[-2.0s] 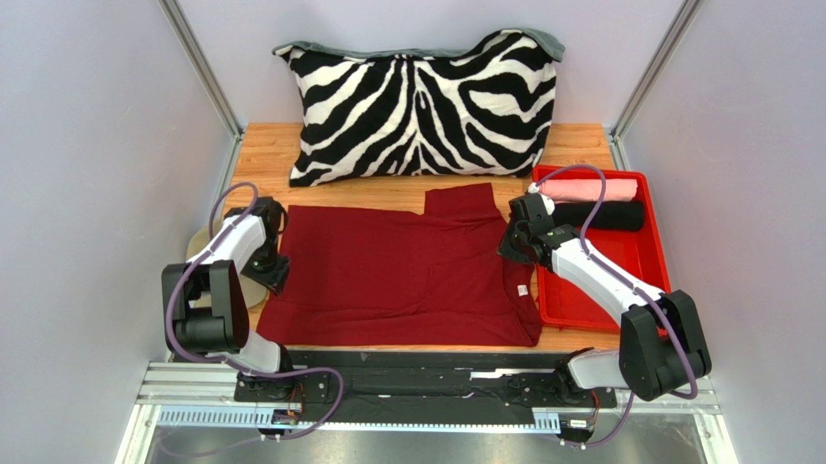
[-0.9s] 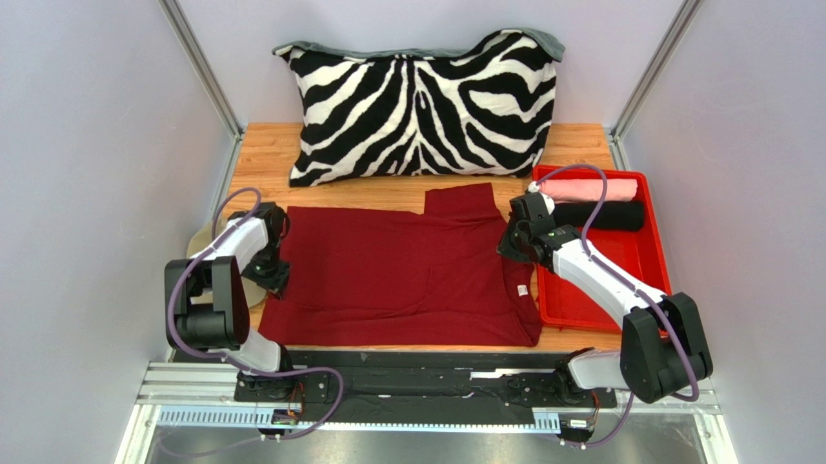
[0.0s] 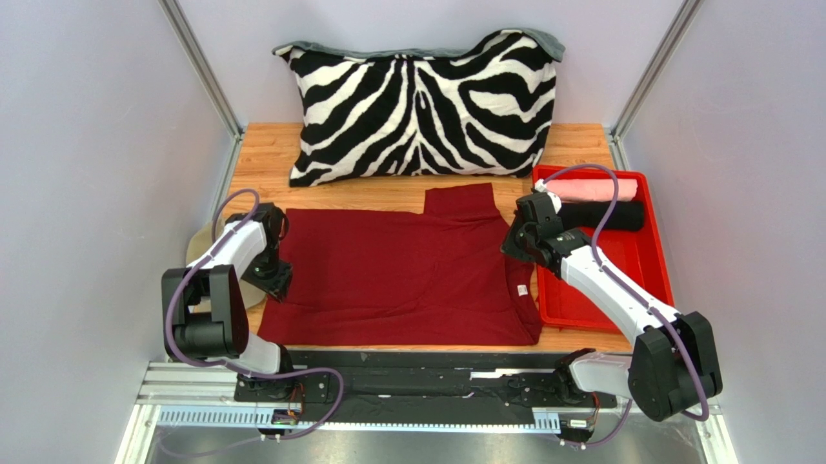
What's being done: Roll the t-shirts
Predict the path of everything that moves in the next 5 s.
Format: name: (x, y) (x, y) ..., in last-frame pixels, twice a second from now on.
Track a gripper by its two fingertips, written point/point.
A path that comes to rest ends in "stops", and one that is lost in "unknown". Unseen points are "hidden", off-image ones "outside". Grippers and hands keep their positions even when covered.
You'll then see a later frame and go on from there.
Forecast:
robot's left gripper: (279, 300)/(282, 296) (284, 303)/(287, 299) (284, 308)/(286, 304) (283, 308)/(287, 303) (285, 307)/(289, 302) (291, 310)/(293, 307) stops

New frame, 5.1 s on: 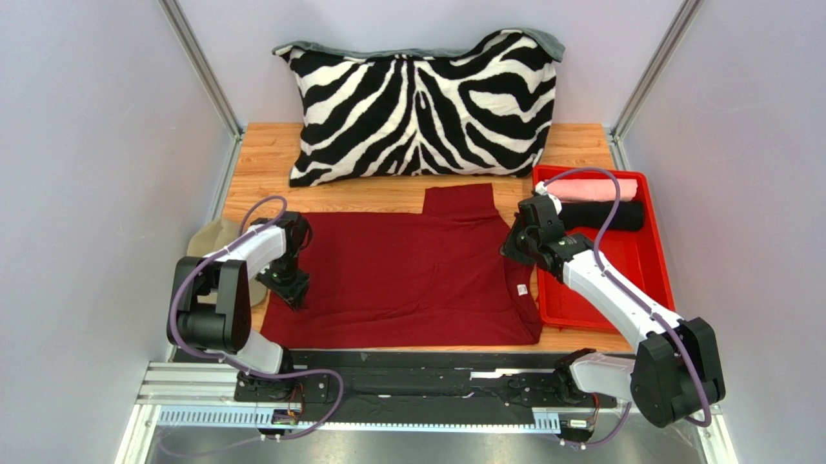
robot's left gripper: (293, 309)/(297, 305) (294, 308)/(294, 308) (294, 307)/(294, 307) (293, 299)/(293, 299) (292, 294)/(292, 294) (291, 291)/(291, 291) (285, 279)/(299, 265) (283, 208)/(294, 199) (282, 215)/(292, 207) (288, 211)/(288, 211) (290, 210)/(290, 210)
robot's right gripper: (502, 249)/(502, 249) (501, 250)/(501, 250) (501, 250)/(501, 250) (506, 244)/(506, 244) (510, 244)/(510, 244) (512, 246)/(512, 246) (497, 228)/(517, 236) (482, 185)/(499, 193) (478, 189)/(495, 195) (483, 186)/(501, 193) (482, 183)/(494, 188)

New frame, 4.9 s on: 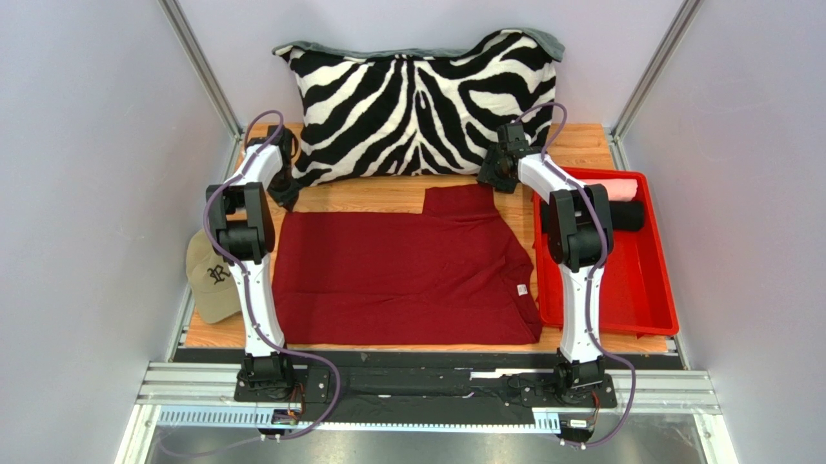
dark red t-shirt: (403, 276) (403, 276) (411, 266) (414, 258) (414, 258) (414, 258) (414, 258) (414, 258) (408, 253) (403, 254) (403, 258)
robot's left gripper: (289, 210)/(289, 210) (292, 208)/(292, 208) (283, 190)/(283, 190) (294, 187)/(300, 183) (312, 196)/(317, 191) (301, 191)/(308, 184) (307, 195)/(314, 190) (310, 194)/(310, 194) (296, 183)/(296, 183) (298, 192)/(298, 192) (298, 216)/(298, 216)
robot's right gripper: (482, 183)/(496, 189) (487, 188)/(487, 188) (496, 146)/(496, 146) (495, 147)/(495, 147) (492, 156)/(492, 156) (492, 158)/(492, 158) (494, 160)/(494, 160) (495, 159)/(495, 159) (500, 142)/(500, 142) (499, 171)/(499, 171) (503, 215)/(503, 215)

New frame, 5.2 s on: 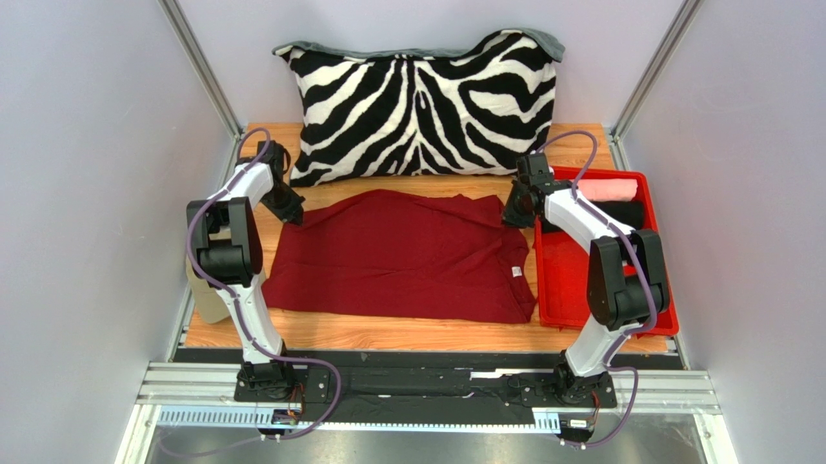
robot's right gripper: (505, 222)/(506, 223) (479, 220)/(490, 222) (445, 236)/(456, 237) (442, 242)/(451, 242) (446, 242)/(448, 242) (440, 239)/(440, 239) (426, 238)/(426, 238) (430, 225)/(442, 223) (488, 207)/(501, 210) (471, 197)/(483, 199) (468, 203)/(482, 205)

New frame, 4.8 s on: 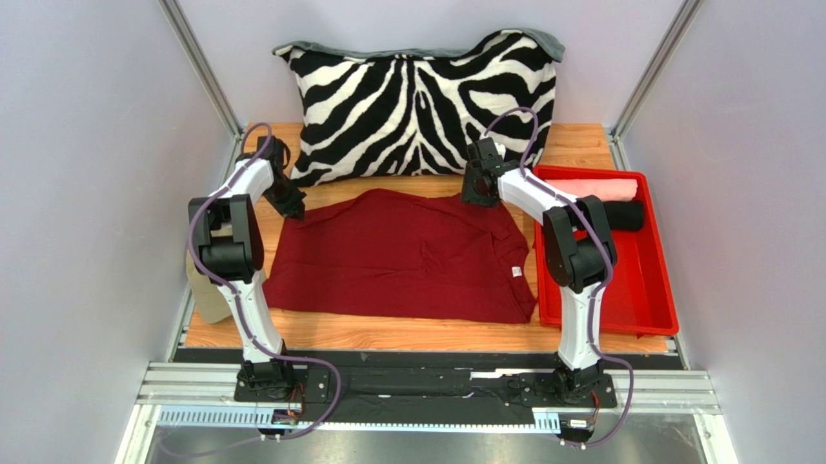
robot's left gripper: (302, 218)/(302, 218) (302, 218)/(302, 218) (302, 215)/(302, 215) (299, 208)/(299, 208) (294, 198)/(294, 198) (288, 202)/(288, 202) (277, 211)/(277, 211) (277, 221)/(277, 221) (276, 239)/(276, 239) (282, 248)/(282, 248) (278, 249)/(278, 249)
robot's right gripper: (468, 201)/(482, 203) (468, 207)/(482, 209) (477, 207)/(478, 207) (484, 197)/(484, 197) (496, 183)/(496, 183) (490, 195)/(490, 195) (486, 217)/(486, 217) (485, 231)/(485, 231) (484, 243)/(484, 243) (480, 255)/(480, 255) (481, 256)/(481, 256)

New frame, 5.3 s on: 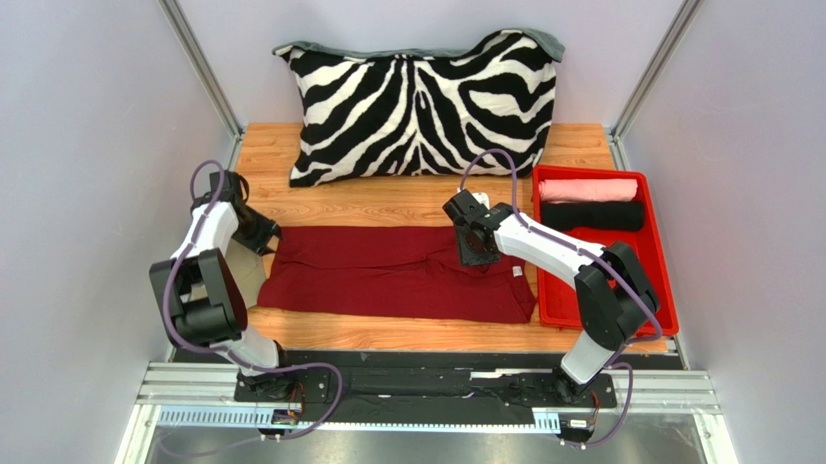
robot's left gripper: (274, 250)/(280, 240) (293, 244)/(293, 244) (286, 257)/(287, 256) (344, 241)/(351, 238) (421, 275)/(433, 274) (438, 284)/(449, 283) (444, 284)/(450, 283) (447, 286)/(447, 286) (449, 285)/(449, 285) (446, 285)/(446, 285) (437, 274)/(437, 274)
robot's right gripper: (470, 263)/(483, 262) (469, 238)/(481, 238) (460, 270)/(464, 270) (458, 272)/(471, 270) (513, 271)/(526, 274) (521, 280)/(533, 283) (514, 279)/(521, 281) (513, 282)/(514, 282) (514, 282)/(518, 283) (514, 278)/(514, 278) (502, 284)/(502, 284)

